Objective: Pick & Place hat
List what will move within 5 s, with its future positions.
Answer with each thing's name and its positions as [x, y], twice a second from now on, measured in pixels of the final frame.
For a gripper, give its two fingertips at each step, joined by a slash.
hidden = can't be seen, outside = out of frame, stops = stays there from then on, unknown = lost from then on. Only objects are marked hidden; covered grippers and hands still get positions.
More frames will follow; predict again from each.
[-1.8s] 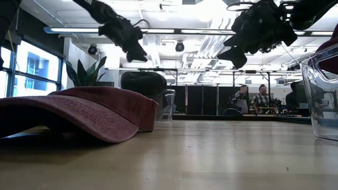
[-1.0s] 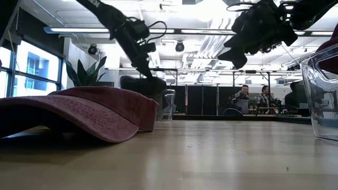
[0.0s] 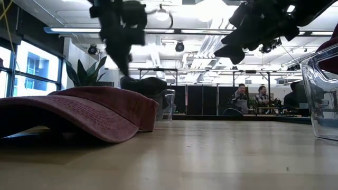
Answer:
maroon baseball cap: [79, 113] [79, 113] [79, 113] [102, 104] [131, 93] [160, 82] [164, 74] [168, 66] [184, 51] [203, 34] [214, 20]
robot's left gripper: [128, 78]/[127, 78] [106, 96]/[106, 96] [83, 107]/[84, 104] [67, 131]/[66, 131] [104, 95]/[104, 95] [150, 36]/[150, 36] [159, 29]/[159, 29] [164, 22]/[164, 22] [165, 27]/[165, 27] [175, 19]/[171, 9] [195, 41]/[181, 27]
robot's right gripper: [222, 42]/[215, 54] [223, 37]/[215, 49] [227, 30]/[216, 42] [231, 30]/[217, 42] [231, 31]/[218, 43] [216, 24]/[206, 37] [206, 54]/[202, 58] [205, 49]/[193, 55] [210, 40]/[205, 43] outside outside

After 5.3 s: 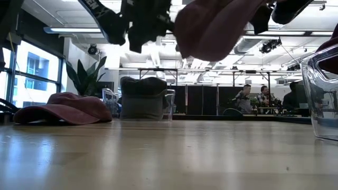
maroon baseball cap: [217, 22] [224, 17] [220, 16] [219, 19] [218, 23] [217, 25] [211, 29] [216, 29] [214, 33] [209, 40] [203, 47]
robot's left gripper: [197, 8]/outside outside outside outside outside outside outside outside outside outside [201, 4]/[201, 4]
robot's right gripper: outside outside outside outside outside outside outside outside outside outside/[207, 4] [215, 6]/[201, 20]

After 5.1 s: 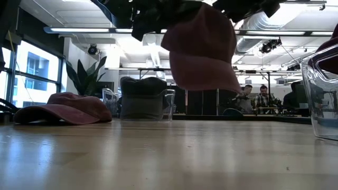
maroon baseball cap: [202, 49] [203, 51] [216, 42] [258, 20] [292, 7] [315, 10] [323, 19] [327, 24] [330, 22] hidden [334, 31]
robot's left gripper: [201, 4]/[201, 4] [201, 7]/[201, 7] [200, 19]/[196, 12] [191, 6]/outside [189, 13]/[185, 4] [189, 21]/[185, 12] [189, 22]/[185, 13] [189, 24]/[186, 16] [188, 27]/[186, 19] [189, 31]/[186, 22] [189, 31]/[187, 22]
robot's right gripper: [214, 6]/[200, 20] [207, 8]/[203, 13] [216, 0]/[215, 2] outside outside outside outside outside outside outside outside

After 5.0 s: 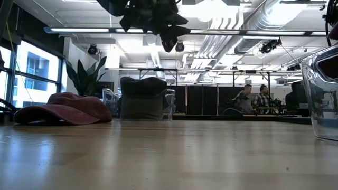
maroon baseball cap: [334, 31] [335, 34] [331, 53] stops
maroon baseball cap: [64, 109] [64, 109] [64, 109] [64, 109] [64, 109] [64, 109] [68, 110] [87, 113] [107, 114] [103, 115] [102, 115]
robot's left gripper: [189, 31]/[187, 22] [190, 30]/[188, 22] [190, 31]/[188, 23] [190, 35]/[188, 28] [147, 56]/[148, 55] [76, 80]/[77, 82] [68, 97]/[72, 100] [124, 99]/[127, 91] [149, 78]/[151, 72] [136, 70]/[139, 69] [124, 73]/[126, 71]
robot's right gripper: outside outside outside outside [240, 45]/[240, 46] [200, 86]/[200, 86] [202, 93]/[202, 93] [212, 96]/[212, 96] [169, 77]/[169, 85] [152, 103]/[152, 112] [173, 88]/[173, 88]

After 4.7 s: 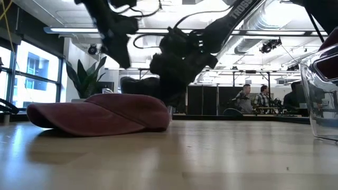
maroon baseball cap: [101, 116] [102, 115] [103, 115] [115, 112] [150, 96] [165, 80] [167, 79] [177, 68] [193, 89] [201, 98] [201, 79]
robot's left gripper: [128, 68]/[131, 67] [131, 78]/[133, 75] [120, 111]/[122, 110] [131, 120]/[131, 120] [162, 59]/[162, 59] [168, 45]/[168, 45] [169, 47]/[169, 47] [166, 32]/[165, 28] [180, 72]/[177, 60] [180, 77]/[169, 63] [168, 30]/[167, 29]
robot's right gripper: [152, 108]/[152, 109] [186, 83]/[186, 84] [198, 85]/[197, 86] [197, 84]/[197, 84] [203, 55]/[203, 57] [208, 52]/[198, 58] [188, 72]/[187, 71] [207, 45]/[207, 45] [218, 61]/[218, 61] [216, 70]/[216, 70] [235, 44]/[233, 47]

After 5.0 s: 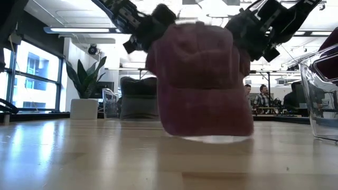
maroon baseball cap: [201, 79] [201, 55] [190, 79] [200, 95] [202, 107] [200, 106] [202, 102] [204, 98] [210, 98] [209, 100] [206, 102]
robot's left gripper: [168, 30]/[167, 29] [165, 5]/[165, 5] [179, 31]/[179, 31] [181, 63]/[180, 61] [185, 97]/[179, 84] [186, 97]/[179, 81] [174, 66]/[174, 65] [166, 51]/[163, 49] [188, 69]/[186, 64] [189, 90]/[189, 79] [199, 91]/[199, 83]
robot's right gripper: [235, 44]/[233, 47] [264, 5]/[246, 25] [228, 46]/[213, 53] [223, 80]/[222, 80] [216, 99]/[215, 100] [216, 96]/[215, 96] [238, 69]/[235, 73] [232, 59]/[221, 75] [223, 73]/[217, 83] [220, 84]/[215, 90] [215, 82]/[214, 83]

